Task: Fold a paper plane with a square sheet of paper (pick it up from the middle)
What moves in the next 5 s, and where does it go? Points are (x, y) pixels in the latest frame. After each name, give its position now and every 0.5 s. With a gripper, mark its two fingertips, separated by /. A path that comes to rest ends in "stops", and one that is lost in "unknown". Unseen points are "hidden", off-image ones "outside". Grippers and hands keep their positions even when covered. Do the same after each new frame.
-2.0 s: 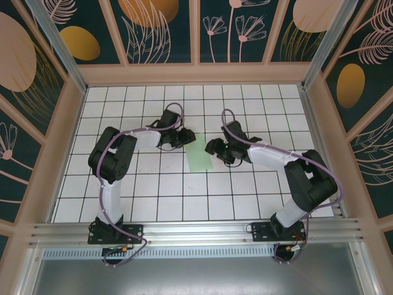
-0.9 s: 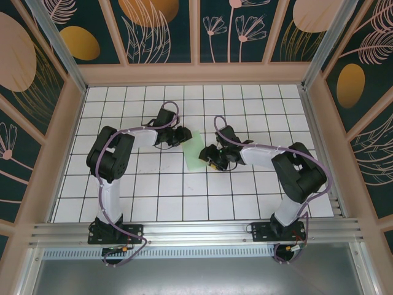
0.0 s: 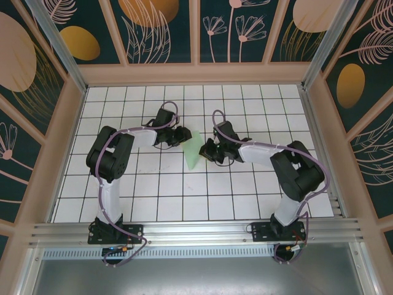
robot's left gripper: (186, 140)/(190, 137) (185, 135)/(190, 133) (183, 139)/(188, 136) (183, 138)/(188, 136) (183, 138)/(188, 136) (184, 138)/(188, 136) (184, 138)/(188, 136) (184, 139)/(188, 136) (184, 139)/(188, 136) (173, 134)/(178, 131) (173, 134)/(177, 130)
robot's right gripper: (200, 154)/(201, 155) (197, 152)/(198, 152) (195, 149)/(196, 150) (193, 148)/(194, 149) (193, 149)/(194, 150) (192, 149)/(193, 150) (190, 148)/(191, 149) (189, 150)/(190, 150) (189, 150)/(190, 151) (185, 148)/(191, 151) (185, 148)/(191, 151)

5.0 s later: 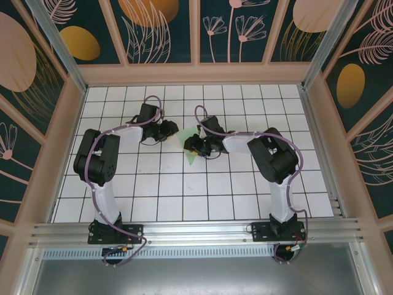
robot's left gripper: (173, 133)/(177, 130) (178, 137)/(179, 137) (187, 144)/(187, 144) (185, 149)/(186, 149) stops
robot's right gripper: (185, 148)/(191, 151) (190, 151)/(191, 151) (191, 151)/(191, 151) (191, 151)/(191, 151) (191, 151)/(191, 151) (190, 151)/(191, 151) (191, 151)/(191, 151) (191, 152)/(191, 152) (191, 161)/(192, 161) stops

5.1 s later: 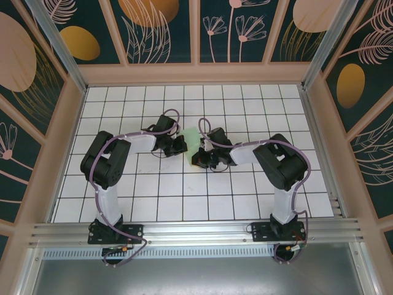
robot's left gripper: (185, 150)/(185, 150) (185, 150)/(186, 150) (186, 142)/(189, 140) (183, 141)/(187, 140) (186, 144)/(187, 144) (187, 148)/(187, 148) (187, 152)/(187, 151) (187, 150)/(188, 149) (188, 152)/(188, 152) stops

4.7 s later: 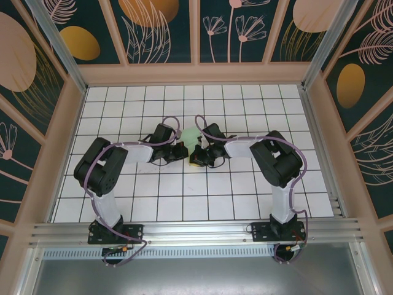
robot's left gripper: (188, 155)/(188, 155) (187, 152)/(188, 152) (188, 151)/(188, 151) (188, 150)/(188, 150) (188, 150)/(188, 150) (188, 150)/(188, 149) (188, 150)/(188, 149) (188, 149)/(188, 149) (188, 149)/(188, 149) (187, 143)/(188, 143) (182, 151)/(183, 151)
robot's right gripper: (191, 164)/(191, 164) (191, 164)/(191, 164) (192, 161)/(192, 161) (194, 148)/(194, 148) (197, 148)/(197, 148) (199, 142)/(199, 142) (199, 140)/(199, 140) (203, 134)/(203, 134) (196, 152)/(196, 152) (192, 155)/(192, 155) (188, 153)/(188, 153)

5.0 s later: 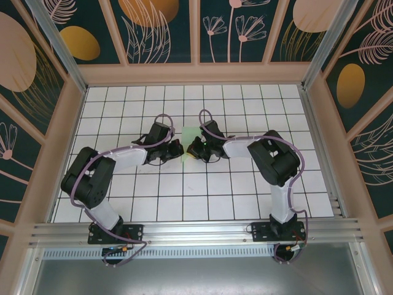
robot's left gripper: (182, 151)/(183, 151) (184, 156)/(185, 156) (184, 158)/(184, 157) (183, 158)/(183, 157) (183, 158)/(183, 157) (183, 158)/(183, 157) (183, 158)/(183, 157) (182, 157)/(183, 157) (187, 150)/(188, 150) (188, 154)/(188, 154) (184, 161)/(184, 161)
robot's right gripper: (188, 153)/(188, 153) (188, 153)/(189, 153) (187, 153)/(187, 153) (188, 152)/(188, 152) (203, 139)/(203, 139) (190, 147)/(190, 147) (198, 143)/(198, 143) (193, 147)/(193, 147) stops

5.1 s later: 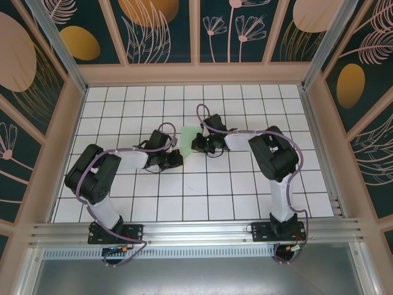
light green paper sheet: (190, 141) (192, 143) (192, 143) (192, 143) (192, 143) (192, 143) (192, 143) (192, 143) (197, 140) (202, 137) (206, 135)
robot's left gripper: (182, 163)/(183, 163) (183, 147)/(184, 147) (187, 144)/(187, 144) (183, 146)/(184, 146) (183, 146)/(184, 146) (183, 146)/(184, 146) (183, 146)/(184, 146) (183, 146)/(184, 146) (183, 146)/(184, 146) (182, 145)/(184, 145) (181, 133)/(191, 133)
robot's right gripper: (193, 148)/(193, 148) (195, 149)/(195, 149) (203, 143)/(209, 146) (199, 143)/(206, 148) (196, 144)/(203, 148) (196, 144)/(201, 148) (196, 144)/(202, 148) (196, 143)/(202, 148) (195, 142)/(198, 145) (198, 145)/(198, 145) (208, 135)/(208, 135)

